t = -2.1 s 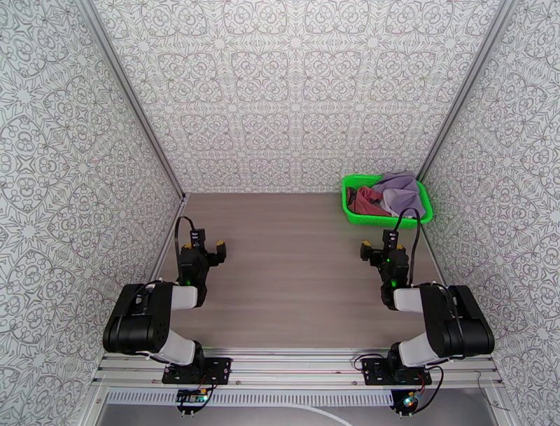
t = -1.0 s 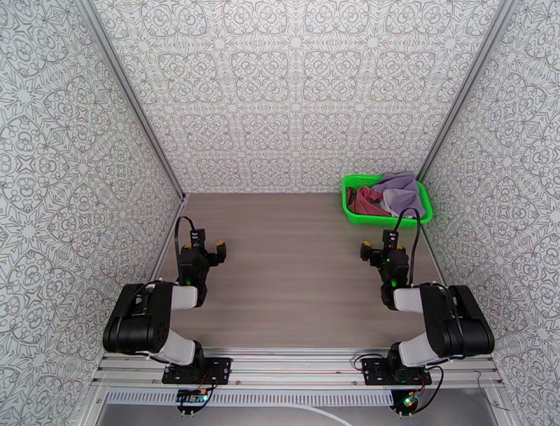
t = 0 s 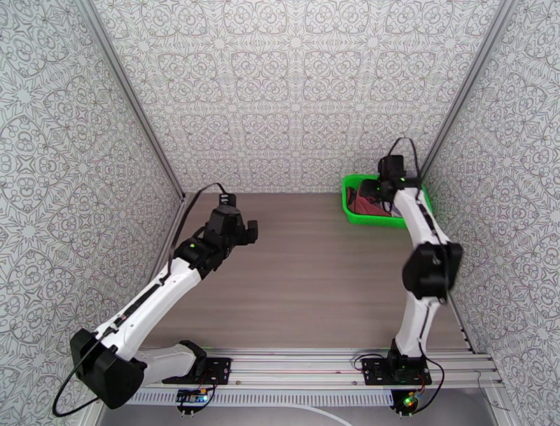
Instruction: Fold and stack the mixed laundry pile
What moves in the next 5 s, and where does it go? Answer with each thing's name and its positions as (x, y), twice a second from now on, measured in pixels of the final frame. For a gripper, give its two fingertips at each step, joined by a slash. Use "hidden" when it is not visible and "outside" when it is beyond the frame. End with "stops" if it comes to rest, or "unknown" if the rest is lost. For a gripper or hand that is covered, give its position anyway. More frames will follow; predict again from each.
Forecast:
red tank top with navy trim: (367, 202) (367, 202) (367, 202) (363, 195) (354, 182) (313, 203) (318, 261) (319, 262) (319, 263) (313, 265) (286, 280)
left gripper: (225, 233)/(253, 231) (233, 239)/(256, 237) (241, 244)/(260, 243) (241, 243)/(254, 242) (220, 237)/(247, 234) (210, 242)/(241, 239) (257, 266)/(281, 269) (325, 275)/(339, 295) (335, 267)/(345, 282) (313, 267)/(316, 272) (269, 284)/(271, 287)
right gripper: (365, 192)/(388, 194) (363, 196)/(382, 198) (360, 201)/(375, 202) (362, 177)/(365, 179) (359, 134)/(360, 138) (323, 166)/(323, 170) (345, 257)/(346, 261) (348, 257)/(349, 261) (349, 256)/(350, 260) (341, 250)/(345, 257) (322, 250)/(332, 256)

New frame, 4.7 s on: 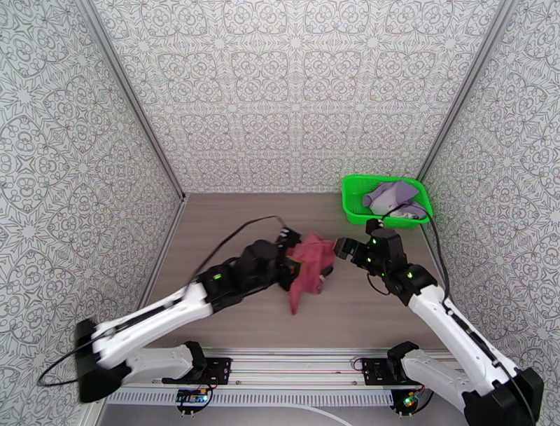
red tank top with navy trim: (308, 266) (271, 288) (263, 293) (262, 293) (271, 259) (282, 217) (286, 205) (283, 233) (289, 243) stops
left gripper: (297, 265)/(298, 268) (250, 296)/(252, 299) (241, 300)/(244, 302) (244, 297)/(246, 300) (240, 258)/(243, 260) (235, 209)/(238, 210) (236, 199)/(239, 200) (242, 238)/(248, 239) (240, 235)/(257, 235) (248, 229)/(264, 228) (254, 225)/(269, 225)
right gripper: (335, 245)/(342, 254) (313, 253)/(326, 258) (296, 282)/(308, 287) (289, 293)/(294, 297) (307, 247)/(309, 250) (331, 188)/(332, 192) (342, 179)/(343, 183) (336, 238)/(337, 242) (337, 265)/(339, 269) (331, 260)/(341, 265) (324, 255)/(340, 261)

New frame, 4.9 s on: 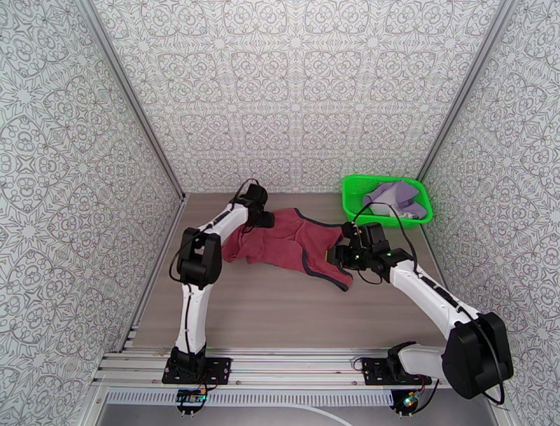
red tank top with navy trim: (288, 244) (285, 246) (283, 249) (281, 251) (281, 251) (284, 249) (298, 238) stops
left gripper: (255, 224)/(270, 224) (250, 229)/(265, 229) (245, 235)/(259, 235) (234, 240)/(247, 238) (219, 244)/(231, 239) (223, 250)/(236, 243) (234, 226)/(237, 225) (221, 198)/(241, 197) (259, 214)/(273, 215) (261, 215)/(264, 215) (254, 220)/(257, 220)
right gripper: (327, 255)/(343, 261) (313, 255)/(327, 260) (298, 254)/(311, 259) (291, 244)/(304, 247) (293, 225)/(308, 227) (301, 232)/(314, 234) (328, 228)/(333, 229) (326, 220)/(338, 225) (326, 232)/(336, 237) (329, 242)/(337, 248) (309, 240)/(319, 244)

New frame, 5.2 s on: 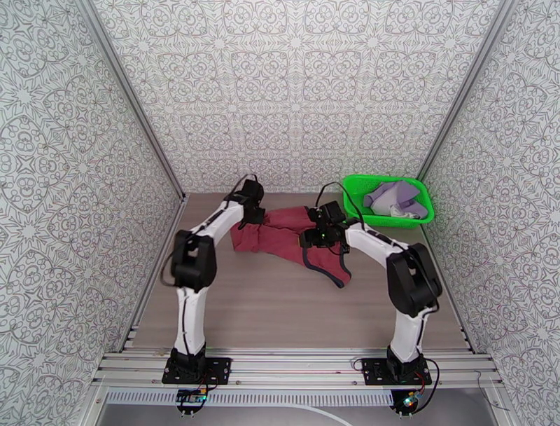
red tank top with navy trim: (297, 239) (297, 239) (296, 238) (293, 243) (288, 256) (287, 265) stops
left gripper: (251, 222)/(255, 222) (247, 220)/(250, 221) (238, 221)/(242, 222) (226, 236)/(229, 236) (216, 257)/(220, 256) (201, 258)/(216, 252) (221, 261)/(237, 253) (225, 268)/(243, 259) (220, 272)/(238, 263) (224, 270)/(232, 266) (225, 269)/(229, 267)
right gripper: (301, 239)/(312, 243) (294, 245)/(307, 246) (301, 242)/(304, 245) (305, 268)/(308, 272) (306, 302)/(309, 306) (310, 318)/(312, 321) (306, 323)/(320, 323) (309, 322)/(323, 322) (309, 321)/(323, 321) (307, 319)/(321, 319) (276, 282)/(290, 283)

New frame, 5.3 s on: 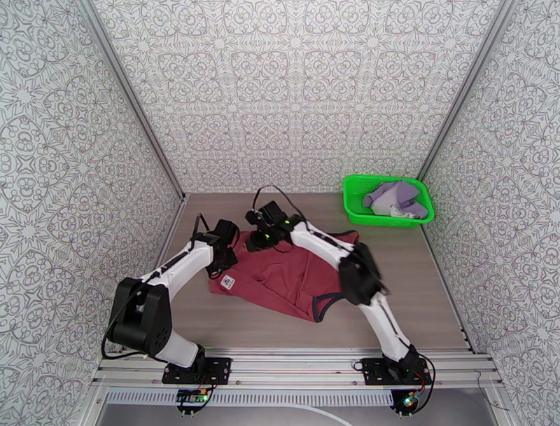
left gripper: (225, 268)/(228, 266) (227, 269)/(230, 267) (223, 285)/(226, 283) (219, 301)/(222, 298) (215, 308)/(219, 305) (213, 312)/(216, 309) (208, 311)/(220, 299) (207, 292)/(212, 286) (205, 284)/(207, 281) stops
right gripper: (246, 245)/(259, 248) (241, 249)/(253, 252) (249, 237)/(257, 240) (257, 225)/(261, 229) (261, 216)/(266, 222) (264, 204)/(272, 212) (297, 230)/(307, 238) (339, 276)/(351, 283) (354, 291)/(363, 297) (360, 297)/(365, 302) (359, 299)/(361, 302)

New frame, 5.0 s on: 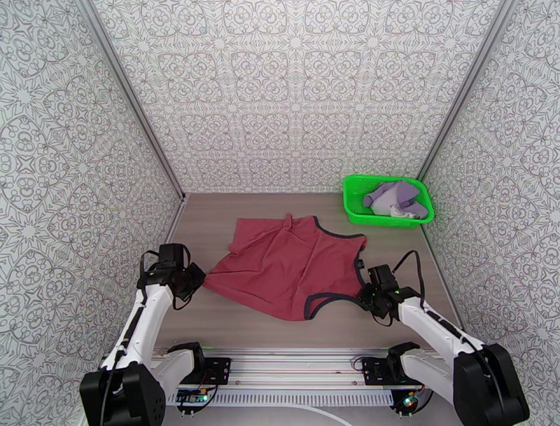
red tank top with navy trim: (291, 266) (292, 247) (292, 227) (284, 190) (280, 162) (281, 191) (275, 234) (277, 243) (279, 252) (278, 249) (277, 246)
left gripper: (202, 280)/(205, 278) (191, 237)/(194, 234) (180, 194)/(183, 191) (180, 155)/(182, 151) (182, 142)/(183, 139) (186, 189)/(187, 186) (197, 245)/(198, 241) (196, 262)/(197, 259) (196, 280)/(197, 276) stops
right gripper: (359, 299)/(361, 302) (366, 242)/(368, 245) (373, 185)/(374, 188) (379, 137)/(380, 140) (377, 122)/(378, 125) (362, 168)/(363, 172) (354, 223)/(356, 226) (360, 243)/(362, 247) (367, 264)/(368, 267) (360, 250)/(362, 253) (353, 236)/(355, 239)

